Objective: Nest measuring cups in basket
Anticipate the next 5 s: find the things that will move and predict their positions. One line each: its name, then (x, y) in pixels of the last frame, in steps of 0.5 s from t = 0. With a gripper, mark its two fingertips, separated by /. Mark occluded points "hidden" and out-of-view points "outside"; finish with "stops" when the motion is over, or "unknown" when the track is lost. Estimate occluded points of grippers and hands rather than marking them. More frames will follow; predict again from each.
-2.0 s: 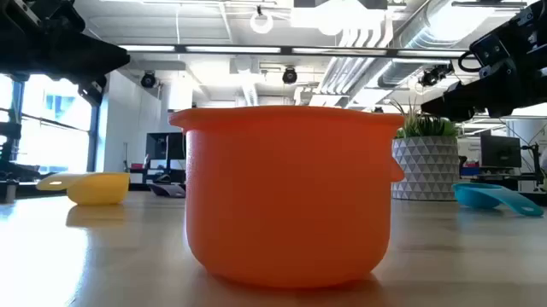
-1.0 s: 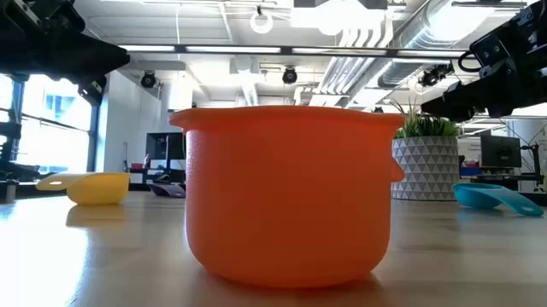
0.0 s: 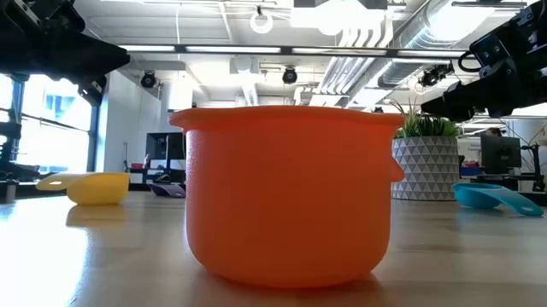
robot's left gripper: (130, 57)/(128, 53) (130, 57)/(128, 53) (130, 56)/(128, 53) (131, 58)/(129, 54) (137, 57)/(136, 53) (137, 59)/(136, 54) (137, 37)/(135, 32) outside outside (153, 44)/(153, 41) (156, 52)/(157, 49)
robot's right gripper: (443, 101)/(421, 110) (443, 101)/(421, 110) (443, 101)/(421, 110) (443, 101)/(421, 110) (425, 81)/(413, 102) outside/(418, 26) outside outside (314, 3)/(317, 23) (289, 70)/(286, 81) (274, 123)/(264, 123)

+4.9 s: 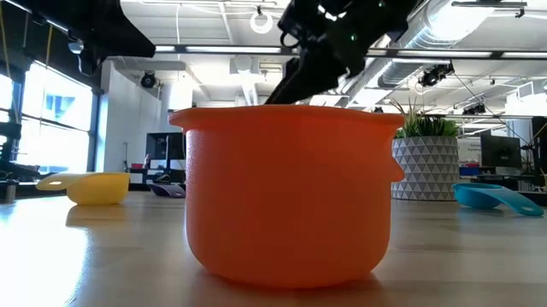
robot's left gripper: (156, 52)/(156, 49) (157, 51)/(158, 47) (158, 55)/(159, 51) (160, 61)/(161, 58) (160, 63)/(160, 60) (157, 68)/(158, 66) stops
robot's right gripper: (273, 110)/(265, 112) (275, 150)/(266, 147) (283, 157)/(270, 153) (286, 180)/(272, 174) (283, 188)/(272, 183) (275, 179)/(273, 178) (276, 180)/(273, 179) (280, 180)/(280, 179) (275, 132)/(275, 132) (285, 77)/(285, 77) (295, 36)/(295, 36)

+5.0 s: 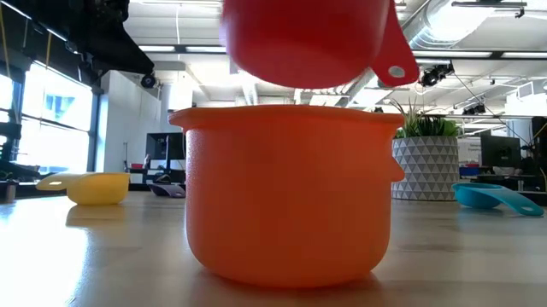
red measuring cup: (313, 26) (307, 59) (301, 93) (291, 170) (291, 175) stops
robot's left gripper: (155, 68)/(155, 65) (155, 68)/(156, 65) (153, 67)/(154, 64) (153, 67)/(154, 64) (147, 64)/(147, 61) (143, 71)/(141, 58) (140, 24)/(137, 5) outside outside (10, 47)/outside outside
robot's right gripper: (295, 36)/(295, 36) (277, 66)/(277, 66) (285, 100)/(285, 101) (278, 97)/(273, 111) (243, 123)/(246, 132) (233, 123)/(239, 130) (235, 72)/(241, 81) (245, 37)/(250, 47) (267, 49)/(270, 58) (274, 52)/(276, 60) (275, 49)/(277, 58)

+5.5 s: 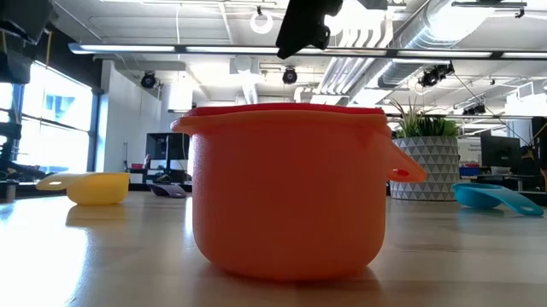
orange measuring cup: (291, 192) (291, 192) (291, 192) (291, 192) (291, 192) (291, 192) (290, 191) (282, 190) (272, 189) (279, 191) (287, 191)
red measuring cup: (291, 179) (291, 179) (291, 179) (291, 179) (291, 179) (291, 179) (289, 179) (281, 177) (270, 173) (277, 177) (285, 178)
dark blue measuring cup: hidden hidden (41, 81) (160, 35) (275, 16) (297, 48) (289, 72) (280, 74) (273, 70) (291, 72) (301, 73)
robot's left gripper: outside outside outside (154, 39)/(154, 39) (254, 30)/(254, 30) (261, 94)/(262, 94) (244, 122)/(244, 121) (230, 127)/(242, 118) (222, 129)/(240, 115) (235, 123)/(252, 110) (249, 124)/(265, 111)
robot's right gripper: (279, 49)/(280, 58) (283, 49)/(284, 58) (290, 51)/(291, 59) (304, 40)/(309, 46) (327, 55)/(332, 58) (334, 60)/(339, 63) stops

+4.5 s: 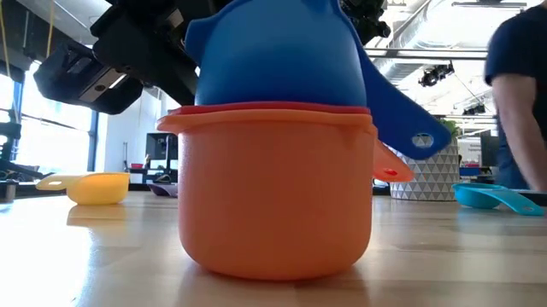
orange measuring cup: (279, 191) (287, 191) (295, 191) (301, 191) (303, 191) (303, 191) (303, 191) (303, 191) (303, 191) (307, 191) (313, 191)
red measuring cup: (277, 177) (285, 178) (294, 178) (301, 178) (302, 178) (303, 178) (303, 178) (303, 178) (303, 178) (306, 178) (313, 178)
dark blue measuring cup: (291, 72) (301, 73) (309, 89) (315, 118) (311, 152) (311, 155) (311, 155) (311, 155) (311, 155) (313, 156) (316, 158)
robot's left gripper: (235, 123)/(252, 110) (249, 124)/(265, 111) (255, 121)/(271, 108) (261, 123)/(276, 110) (272, 102)/(285, 88) (224, 82)/(232, 74) (164, 47)/(166, 41) (114, 39)/(113, 35) (89, 49)/(86, 44) (80, 45)/(77, 40) (81, 45)/(78, 40)
robot's right gripper: (335, 60)/(340, 63) (335, 60)/(340, 63) (335, 59)/(340, 63) (336, 60)/(341, 63) (336, 60)/(341, 63) (361, 57)/(366, 62) (396, 11)/(406, 20) outside (423, 1)/(455, 30) (480, 132)/(513, 145) (421, 150)/(448, 156)

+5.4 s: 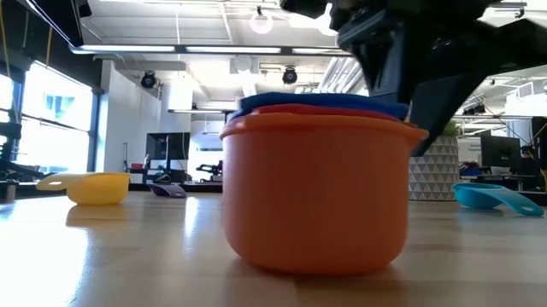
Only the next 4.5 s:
robot's left gripper: (85, 45)/(82, 40) (118, 20)/(114, 10) (157, 83)/(152, 77) (191, 149)/(187, 145) (159, 83)/(154, 76) outside (170, 3)/outside (178, 12)/(179, 3) (187, 22)/(188, 14) (192, 29)/(194, 22)
robot's right gripper: (386, 153)/(411, 157) (392, 156)/(418, 160) (374, 149)/(403, 156) (359, 149)/(387, 156) (425, 120)/(450, 125) outside outside outside outside outside

